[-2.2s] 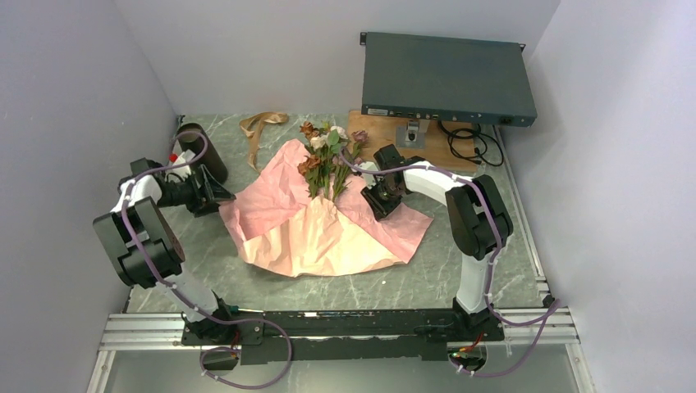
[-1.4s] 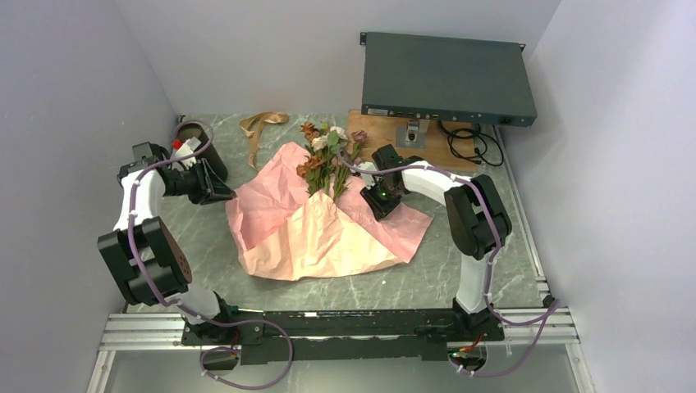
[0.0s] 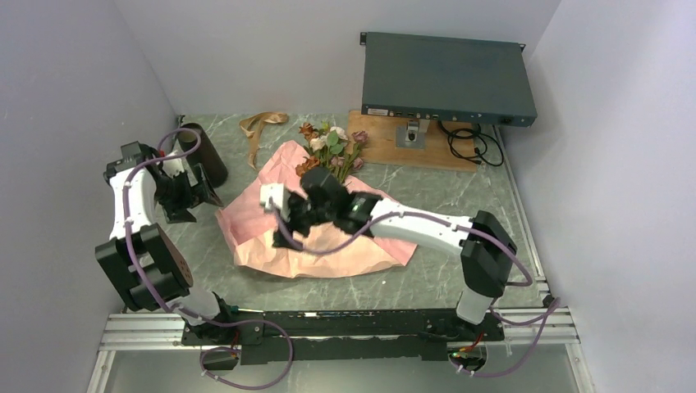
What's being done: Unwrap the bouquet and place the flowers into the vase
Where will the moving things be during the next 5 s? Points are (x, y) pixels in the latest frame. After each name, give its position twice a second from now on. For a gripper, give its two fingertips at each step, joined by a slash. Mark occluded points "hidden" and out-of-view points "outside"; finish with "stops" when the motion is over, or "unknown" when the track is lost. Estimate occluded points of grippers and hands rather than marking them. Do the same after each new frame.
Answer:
robot's left gripper: (197, 219)/(222, 204) (200, 224)/(223, 207) (200, 223)/(221, 206) (202, 220)/(222, 204) (207, 218)/(227, 203) (214, 222)/(228, 207) (228, 211)/(238, 198) (235, 209)/(236, 208) (224, 213)/(224, 213) (210, 228)/(210, 228) (192, 244)/(192, 244)
robot's right gripper: (273, 244)/(275, 213) (245, 268)/(236, 240) (245, 274)/(233, 252) (257, 247)/(255, 239) (273, 228)/(274, 218) (283, 225)/(285, 218) (281, 230)/(283, 222) (274, 229)/(278, 216) (327, 189)/(332, 182) (358, 205)/(362, 201) (363, 205)/(365, 202)

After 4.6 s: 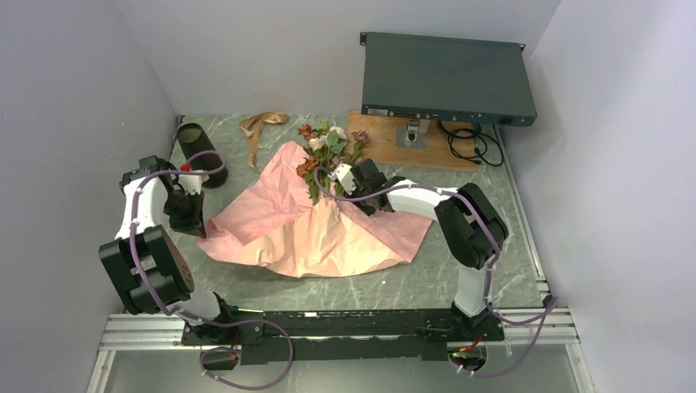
pink wrapping paper: (312, 220) (305, 220) (302, 221) (302, 222) (303, 222) (302, 223) (301, 223) (300, 223) (300, 223) (302, 226) (306, 243)
robot's left gripper: (205, 235)/(205, 235) (190, 254)/(190, 254) (191, 259)/(194, 260) (196, 203)/(220, 207) (252, 206)/(268, 210) (281, 220)/(289, 222) (311, 224)/(315, 237) (275, 187)/(287, 193) (295, 214)/(298, 217) (326, 237)/(327, 254) (321, 262)/(318, 285)

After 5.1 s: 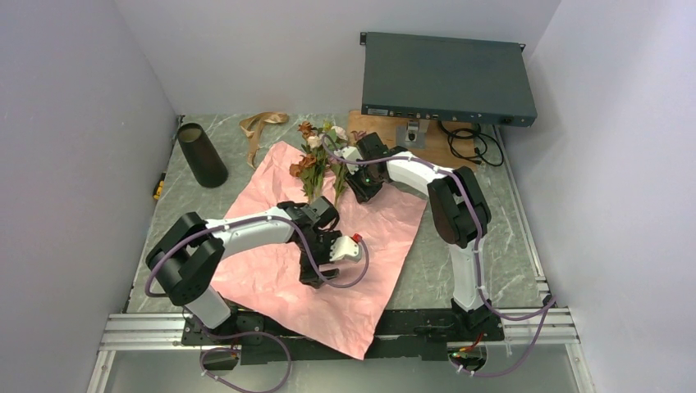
dusty pink rose stem: (343, 178) (343, 178) (342, 179) (341, 180) (341, 180) (342, 180) (342, 180) (342, 180) (342, 180) (349, 172) (327, 155)
robot's left gripper: (322, 261)/(319, 287) (300, 216)/(309, 240) (278, 218)/(291, 236) (247, 229)/(263, 247) (242, 222)/(259, 237) (244, 202)/(265, 216) (232, 178)/(260, 185) (228, 177)/(257, 180) (223, 179)/(253, 180) (224, 179)/(253, 178) (253, 153)/(274, 156)
robot's right gripper: (359, 202)/(363, 197) (351, 197)/(361, 183) (360, 229)/(369, 217) (371, 237)/(378, 227) (372, 221)/(380, 213) (370, 213)/(381, 206) (344, 196)/(359, 193) (333, 199)/(346, 199) (339, 202)/(339, 202) (346, 186)/(347, 186) (337, 187)/(338, 187)

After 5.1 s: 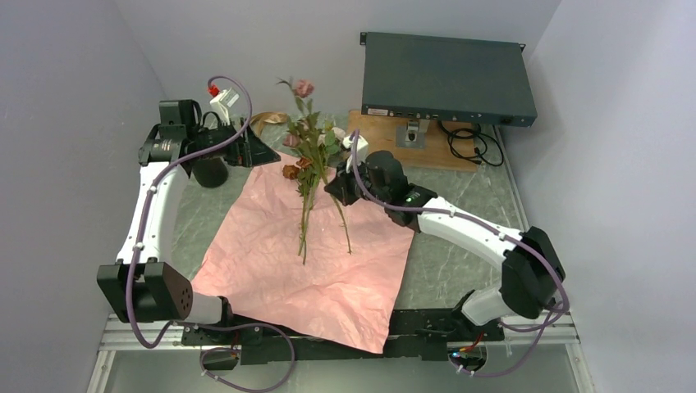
dusty pink rose stem: (316, 150) (304, 136) (295, 132) (268, 121) (205, 84) (153, 59) (129, 58) (153, 87) (170, 97) stops
robot's left gripper: (265, 154)/(279, 156) (271, 150)/(280, 152) (284, 143)/(293, 145) (286, 135)/(286, 135) (225, 88)/(225, 88) (134, 32)/(134, 32) (124, 43)/(124, 43) (153, 84)/(153, 84) (162, 108)/(176, 103) (157, 126)/(181, 117) (193, 151)/(217, 153)
robot's right gripper: (326, 186)/(326, 186) (316, 171)/(316, 170) (303, 175)/(304, 174) (292, 181)/(299, 175) (287, 186)/(314, 163) (299, 175)/(327, 154) (307, 174)/(334, 153) (309, 172)/(337, 153) (311, 171)/(339, 153) (315, 169)/(343, 152) (329, 191)/(356, 173)

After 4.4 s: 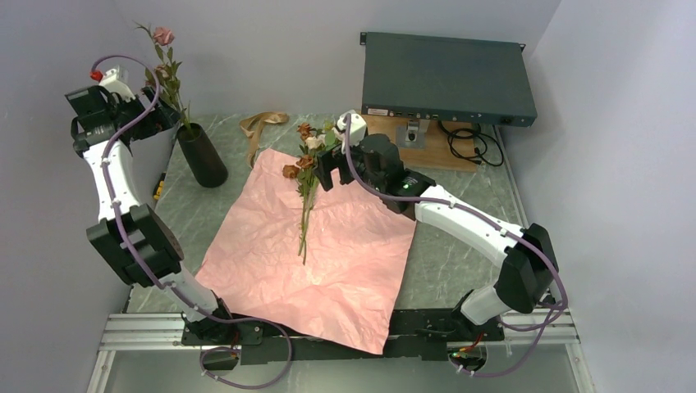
robot's left gripper: (157, 124)/(181, 115) (181, 147)/(207, 147) (273, 178)/(285, 180) (301, 183)/(307, 183) (318, 172)/(326, 173) (314, 173)/(322, 175) (322, 176)/(329, 178) (325, 173)/(325, 173) (310, 159)/(311, 158) (331, 171)/(339, 172) (330, 176)/(332, 176)
robot's right gripper: (314, 169)/(342, 152) (326, 186)/(352, 168) (356, 201)/(383, 186) (376, 195)/(403, 186) (373, 190)/(400, 181) (371, 185)/(398, 175) (370, 184)/(397, 175) stops

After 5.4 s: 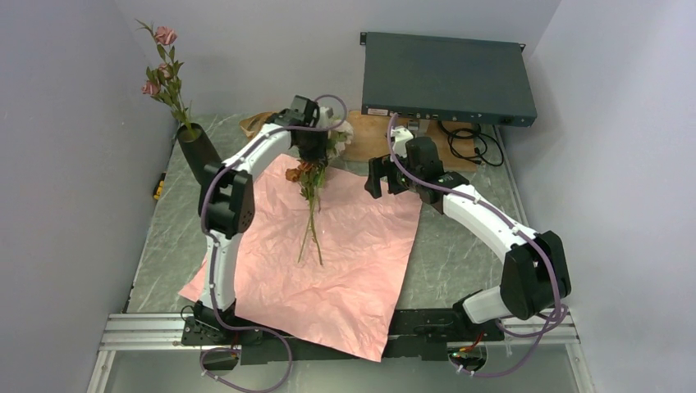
dusty pink rose stem: (173, 96) (173, 96) (173, 96) (173, 96) (173, 96) (172, 96) (171, 96) (166, 98) (160, 100) (154, 103) (152, 104)
pale blush flower stem: (322, 172) (305, 136) (236, 71) (142, 40) (120, 53) (134, 74) (151, 89) (156, 100) (151, 108) (148, 112) (148, 113)
robot's left gripper: (327, 165)/(327, 165) (306, 125)/(306, 125) (236, 60)/(236, 60) (117, 15)/(117, 15) (107, 36)/(107, 36) (141, 71)/(141, 71) (157, 94)/(158, 93) (159, 108)/(171, 102) (153, 120)/(180, 108) (173, 138)/(202, 127) (249, 159)/(266, 160)
robot's right gripper: (366, 186)/(392, 176) (363, 186)/(388, 177) (359, 185)/(383, 176) (354, 182)/(377, 172) stops

